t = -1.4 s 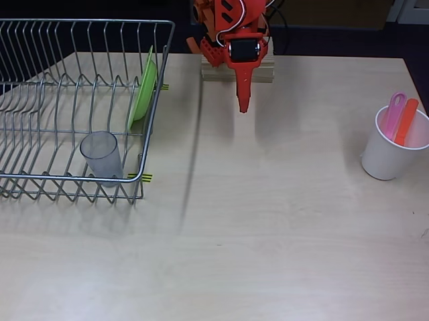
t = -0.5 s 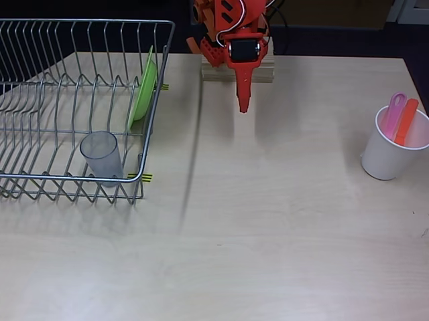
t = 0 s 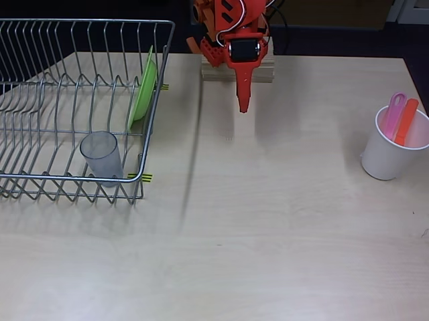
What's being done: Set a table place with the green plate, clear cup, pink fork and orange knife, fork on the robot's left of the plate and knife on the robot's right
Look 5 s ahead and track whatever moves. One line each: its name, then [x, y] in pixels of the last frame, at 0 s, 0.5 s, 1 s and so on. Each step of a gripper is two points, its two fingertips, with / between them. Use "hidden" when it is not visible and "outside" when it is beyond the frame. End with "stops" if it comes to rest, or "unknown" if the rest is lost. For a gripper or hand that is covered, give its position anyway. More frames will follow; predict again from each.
green plate: [143, 90] [143, 90] [143, 90] [143, 90] [143, 90] [141, 89] [139, 88] [137, 86] [133, 64] [129, 37] [204, 73]
gripper: [244, 111]/[244, 111] [236, 109]/[236, 111] [226, 71]/[226, 71] [190, 56]/[187, 56] [165, 48]/[150, 42] [158, 68]/[131, 55] [150, 75]/[127, 66] [145, 79]/[143, 78] [134, 51]/[133, 51] [149, 10]/[149, 10] [228, 42]/[227, 42]

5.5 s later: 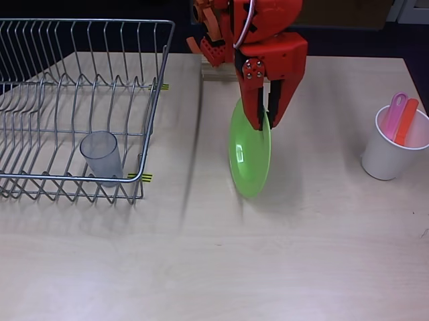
green plate: [250, 146] [262, 168] [265, 172] [256, 172] stops
gripper: [269, 128]/[269, 128] [302, 165]/[301, 165] [311, 175]/[296, 175] [311, 176]/[278, 177] [322, 173]/[283, 177] [288, 142]/[271, 146] [154, 99]/[117, 101] [113, 112]/[49, 132] [130, 137]/[69, 163] [125, 146]/[74, 168] [121, 148]/[84, 163]

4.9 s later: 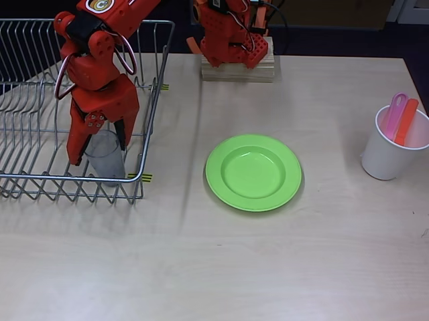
clear cup: [105, 156] [75, 108] [116, 128] [205, 194] [259, 233] stops
gripper: [122, 148]/[85, 163] [93, 119]/[53, 133] [137, 98]/[103, 107] [242, 212]/[223, 240] [266, 215]/[248, 243] [269, 213]/[245, 250] [268, 208]/[242, 249] [259, 182]/[235, 218] [279, 127]/[266, 149] [368, 102]/[409, 113] [379, 90]/[404, 104]

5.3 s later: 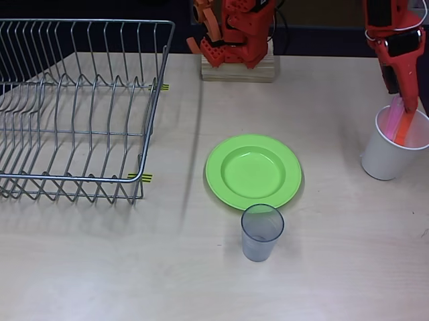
pink fork: [391, 128] [392, 128] [391, 128] [397, 119] [407, 105] [402, 108] [374, 139] [345, 170] [344, 184] [331, 186] [319, 187]
gripper: [395, 93]/[408, 111] [403, 95]/[411, 110] [400, 97]/[404, 104] [394, 102]/[395, 103] [410, 91]/[411, 91] outside [370, 95]/[370, 95] [346, 142]/[346, 142] [344, 160]/[344, 160] [329, 162]/[329, 162] [315, 157]/[317, 162]

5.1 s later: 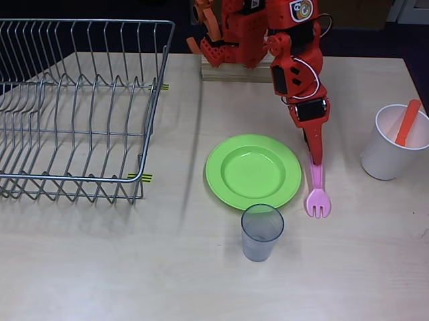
orange knife: [403, 134] [403, 134] [403, 134] [403, 134] [403, 134] [403, 134] [402, 134] [400, 131] [397, 128] [403, 114] [417, 86]
gripper: [314, 156]/[316, 162] [314, 154]/[316, 163] [327, 140]/[333, 146] [370, 87]/[372, 95] [412, 91]/[409, 104] [424, 100]/[423, 112] [421, 102]/[421, 113] [419, 104]/[419, 108] [416, 106]/[416, 106] [424, 85]/[424, 85] outside

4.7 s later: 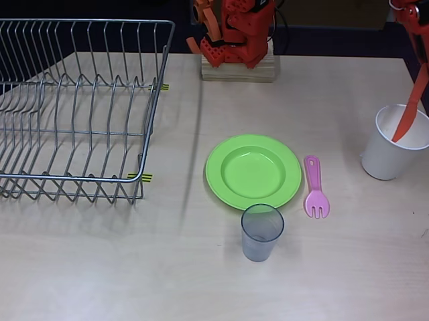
orange knife: [412, 104] [422, 71] [338, 102] [255, 134] [225, 150] [208, 161] [193, 171] [186, 175] [178, 179] stops
gripper: outside outside [363, 39]/[363, 39] [260, 106]/[260, 106] [222, 126]/[222, 126] [202, 140]/[202, 140] [215, 147]/[215, 147] [217, 147]/[218, 148] [219, 144]/[221, 148] [209, 152]/[209, 152] [180, 179]/[180, 179]

